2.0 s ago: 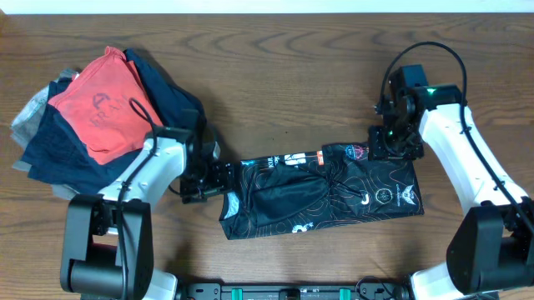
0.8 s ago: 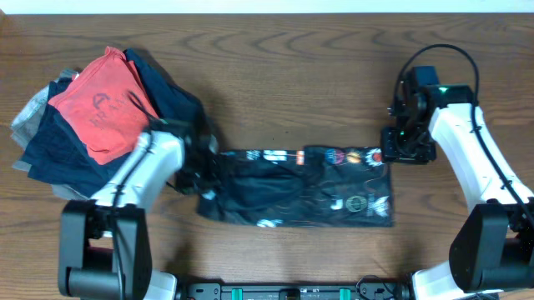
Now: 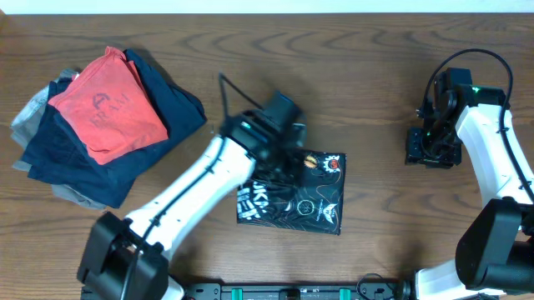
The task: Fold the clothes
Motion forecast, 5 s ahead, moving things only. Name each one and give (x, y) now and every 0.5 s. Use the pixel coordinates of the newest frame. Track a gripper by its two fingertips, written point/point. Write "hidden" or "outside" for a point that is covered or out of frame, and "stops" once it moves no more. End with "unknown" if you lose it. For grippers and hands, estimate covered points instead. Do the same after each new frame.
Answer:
black printed shirt: (290, 192) (305, 193) stops
robot's left gripper: (296, 182)/(297, 182) (319, 184)/(320, 184) (313, 177)/(314, 177) (314, 175)/(315, 175) (327, 181)/(338, 185) (294, 164)/(306, 167) (246, 148)/(261, 146) stops
robot's right gripper: (407, 162)/(424, 165) (407, 164)/(424, 167) (367, 180)/(371, 180) (342, 196)/(345, 196) (338, 199)/(348, 199) (359, 165)/(372, 166) (311, 177)/(325, 172) (324, 178)/(328, 177) (356, 164)/(358, 165) (341, 186)/(357, 186) (348, 220)/(351, 219)

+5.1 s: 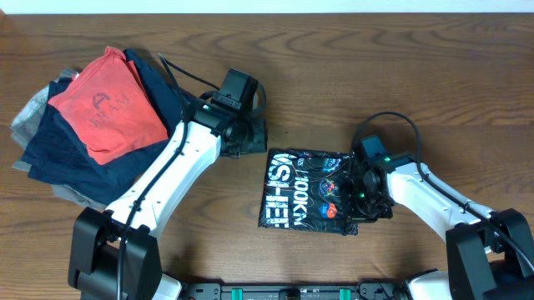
black printed shirt: (310, 192) (318, 191) (321, 188) (299, 178) (278, 168) (146, 108) (102, 102) (97, 103) stops
robot's left gripper: (248, 142)/(266, 141) (265, 145)/(289, 148) (264, 169)/(296, 170) (288, 174)/(304, 176) (245, 144)/(246, 144) (89, 81)/(91, 81) (21, 117)/(61, 91) (132, 94)/(172, 86) (168, 148)/(210, 146) (160, 171)/(206, 176) (153, 199)/(200, 206)
robot's right gripper: (351, 220)/(351, 220) (367, 199)/(380, 203) (367, 200)/(381, 204) (368, 201)/(381, 205) (383, 183)/(398, 188) (390, 174)/(407, 178) (389, 174)/(408, 179) (370, 138)/(409, 142) (374, 150)/(415, 153) (392, 173)/(437, 175) (389, 195)/(434, 199)

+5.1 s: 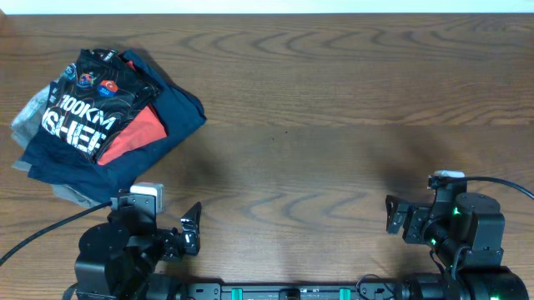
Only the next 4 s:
robot's left gripper: (153, 199)/(200, 206) (153, 201)/(200, 207) (153, 201)/(200, 207) (153, 201)/(200, 207) (153, 201)/(200, 207) (150, 193)/(195, 194) (157, 168)/(199, 171) stops
robot's right gripper: (389, 197)/(433, 201) (394, 180)/(442, 177) (383, 171)/(429, 165) stops

